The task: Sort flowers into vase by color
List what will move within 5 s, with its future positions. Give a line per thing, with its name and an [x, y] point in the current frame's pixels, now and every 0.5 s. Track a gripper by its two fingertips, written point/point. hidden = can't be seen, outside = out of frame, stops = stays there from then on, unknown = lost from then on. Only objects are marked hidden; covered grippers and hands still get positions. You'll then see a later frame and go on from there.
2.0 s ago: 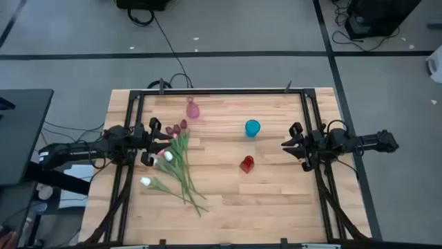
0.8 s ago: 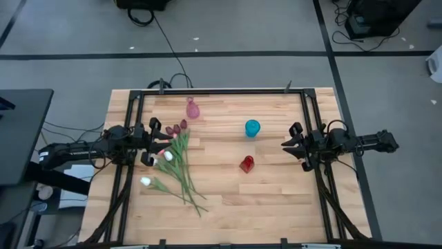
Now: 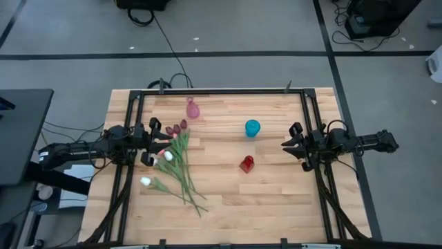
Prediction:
robot's left gripper: [173, 138]/[172, 144] [173, 138]/[172, 144] [173, 138]/[172, 144] [172, 135]/[170, 139] [168, 133]/[166, 136] [169, 127]/[167, 131] [185, 133]/[184, 138] [189, 145]/[192, 148] [182, 160]/[186, 162] [176, 156]/[180, 158] [172, 153]/[179, 155]
robot's right gripper: [283, 149]/[282, 145] [283, 149]/[282, 145] [283, 149]/[282, 145] [283, 149]/[282, 145] [288, 137]/[286, 134] [291, 127]/[289, 125] [279, 128]/[278, 124] [250, 140]/[250, 136] [246, 142]/[246, 138] stops

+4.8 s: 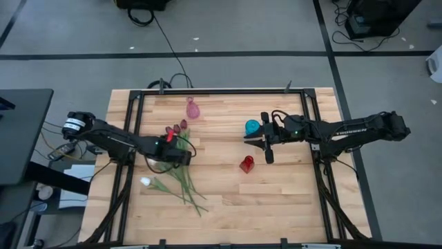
dark red tulip: [182, 154] [182, 152] [183, 151] [184, 151] [184, 150] [185, 149] [185, 147] [187, 141] [192, 136] [196, 132] [201, 121]
dark red tulip: [186, 150] [186, 149] [186, 148] [186, 148] [186, 147] [186, 147] [187, 146] [190, 142] [193, 141] [199, 147] [200, 149]
white tulip: [173, 176] [173, 174] [173, 174] [173, 173] [173, 172] [173, 172] [171, 173] [167, 173] [165, 178] stops
white tulip: [182, 180] [182, 178] [182, 178] [182, 177] [182, 176] [181, 176] [179, 176] [172, 176] [168, 175] stops
pink tulip: [176, 170] [176, 170] [176, 170] [175, 170] [175, 170] [174, 170] [171, 171] [167, 172] stops
robot's left gripper: [174, 154]/[181, 155] [175, 152]/[181, 153] [175, 153]/[181, 154] [179, 148]/[185, 149] [182, 149]/[187, 150] [183, 154]/[189, 155] [185, 151]/[186, 151] [185, 148]/[185, 148] [190, 145]/[190, 145] [193, 143]/[193, 143] [203, 123]/[203, 124]

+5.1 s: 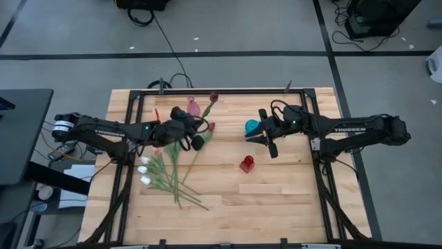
dark red tulip: [202, 118] [198, 101] [201, 95] [212, 103] [233, 124] [242, 132] [243, 121] [242, 100] [246, 93] [246, 102] [245, 111]
robot's left gripper: [203, 120]/[204, 121] [203, 104]/[203, 104] [193, 83]/[193, 84] [221, 116]/[221, 117] [246, 139]/[246, 139] [249, 141]/[249, 142] [248, 129]/[248, 130] [247, 106]/[248, 106] [252, 100]/[252, 101] [256, 106]/[256, 106] [254, 111]/[256, 116]
robot's right gripper: [246, 140]/[245, 137] [247, 133]/[246, 129] [247, 135]/[246, 131] [255, 124]/[255, 120] [260, 117]/[261, 113] [260, 119]/[260, 115] [261, 117]/[262, 113] [264, 115]/[265, 111] [264, 119]/[264, 115] stops

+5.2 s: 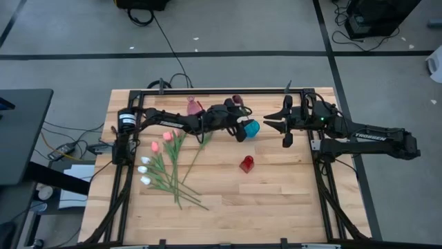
dark red tulip: [245, 114] [243, 115] [242, 113] [242, 113] [242, 113] [242, 113] [242, 113] [247, 119] [250, 125] stops
dark red tulip: [200, 149] [200, 149] [200, 149] [200, 149] [201, 150] [208, 140] [219, 116] [227, 112] [232, 117] [231, 99] [236, 83]
robot's left gripper: [250, 113]/[253, 120] [223, 127]/[227, 134] [196, 142]/[201, 147] [195, 149]/[200, 152] [196, 153]/[198, 156] [199, 149]/[199, 149] [219, 126]/[219, 126] [228, 117]/[228, 118] [231, 135]/[231, 135] [229, 102]/[229, 102] [239, 97]/[239, 97]

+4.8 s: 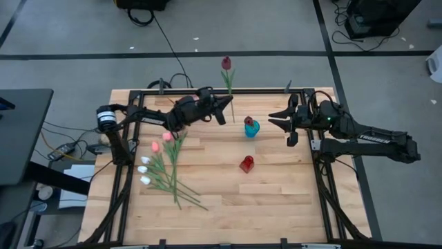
dark red tulip: [229, 84] [245, 83] [251, 94] [254, 103] [250, 106] [243, 107] [238, 107] stops
robot's left gripper: [233, 97]/[233, 97] [248, 95]/[248, 95] [254, 104]/[254, 104] [255, 111]/[255, 112] [253, 111]/[255, 116] [242, 113]/[244, 119] [233, 119]/[234, 124] [218, 125]/[219, 131] [187, 134]/[190, 137] [179, 134]/[183, 137] [184, 136]/[184, 136]
robot's right gripper: [269, 120]/[269, 115] [268, 120]/[268, 116] [267, 120]/[268, 116] [262, 123]/[262, 119] [262, 124]/[262, 120] [262, 126]/[262, 122] [262, 126]/[262, 122] [262, 126]/[262, 122] [262, 127]/[262, 123] [262, 129]/[262, 125] [261, 131]/[261, 126]

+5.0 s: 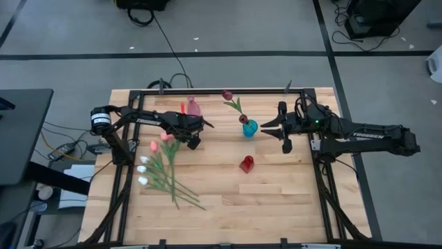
dark red tulip: [246, 122] [246, 122] [246, 122] [246, 122] [246, 122] [246, 122] [246, 122] [248, 121] [250, 122] [255, 120] [263, 117]
dark red tulip: [236, 107] [236, 107] [236, 107] [236, 107] [236, 107] [236, 107] [236, 107] [238, 107] [242, 106] [246, 104] [249, 102]
dark red tulip: [177, 146] [198, 146] [218, 147] [227, 128] [227, 102] [230, 86] [243, 91] [250, 99] [252, 104] [255, 104] [258, 103]
blue vase: [250, 128] [250, 128] [250, 128] [250, 128] [250, 128] [250, 128] [250, 128] [252, 127] [256, 126] [258, 124] [260, 123]
robot's left gripper: [184, 136]/[184, 136] [198, 155]/[198, 156] [229, 149]/[229, 149] [236, 121]/[236, 122] [231, 94]/[231, 95] [229, 76]/[229, 76] [246, 84]/[246, 84] [253, 92]/[253, 93] [254, 95]/[254, 96] [254, 94]/[257, 101] [260, 89]/[263, 97]
robot's right gripper: [261, 131]/[261, 126] [262, 127]/[262, 122] [261, 128]/[261, 124] [262, 128]/[262, 124] [265, 126]/[265, 122] [266, 125]/[266, 121] [269, 123]/[269, 119] stops

